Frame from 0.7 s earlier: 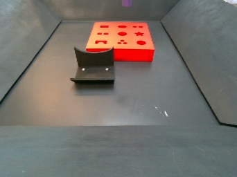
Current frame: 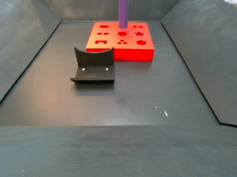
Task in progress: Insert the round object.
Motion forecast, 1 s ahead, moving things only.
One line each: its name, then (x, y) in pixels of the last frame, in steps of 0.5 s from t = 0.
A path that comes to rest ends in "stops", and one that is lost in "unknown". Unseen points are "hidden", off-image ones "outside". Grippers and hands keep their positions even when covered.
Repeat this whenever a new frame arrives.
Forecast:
purple cylindrical peg: (123, 14) (123, 17) (123, 19)

